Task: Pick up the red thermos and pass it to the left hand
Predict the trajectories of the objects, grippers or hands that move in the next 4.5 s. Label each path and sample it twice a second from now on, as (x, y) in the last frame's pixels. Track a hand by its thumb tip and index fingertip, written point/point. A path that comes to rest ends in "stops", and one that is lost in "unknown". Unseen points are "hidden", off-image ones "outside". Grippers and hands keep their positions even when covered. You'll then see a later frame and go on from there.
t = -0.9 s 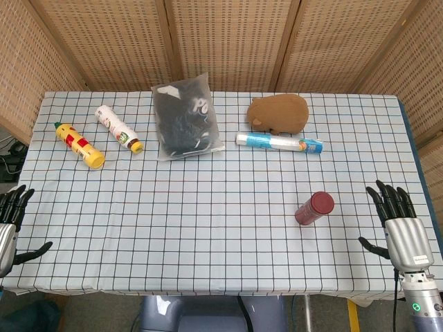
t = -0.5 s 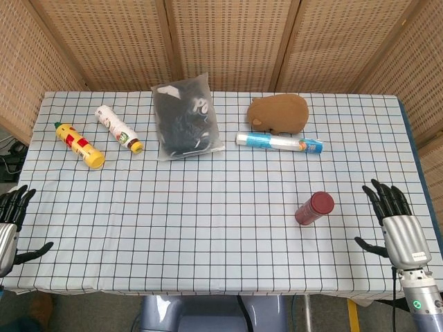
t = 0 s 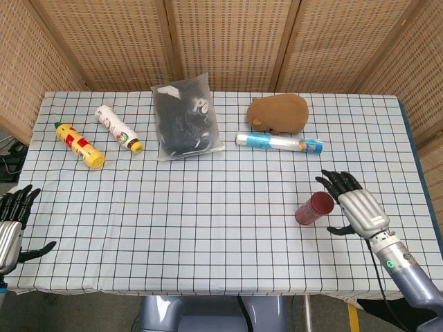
red thermos: (314, 208) (314, 208) (310, 206) (297, 202) (257, 194) (226, 189) (213, 187) stops
left robot hand: (56, 242)/(40, 189) (57, 241)/(42, 187) (58, 240)/(43, 187) (69, 237)/(56, 183) (116, 221)/(109, 166) (169, 215)/(166, 164) (204, 216)/(200, 169) (221, 217)/(210, 174) (226, 210)/(215, 182) (224, 210)/(216, 185)
right robot hand: (327, 228)/(316, 178) (320, 226)/(305, 186) (315, 220)/(306, 190) (301, 213)/(295, 188) (262, 205)/(253, 178) (231, 200)/(221, 172) (218, 199)/(207, 170) (214, 200)/(204, 171) (215, 201)/(204, 172) (215, 208)/(193, 154)

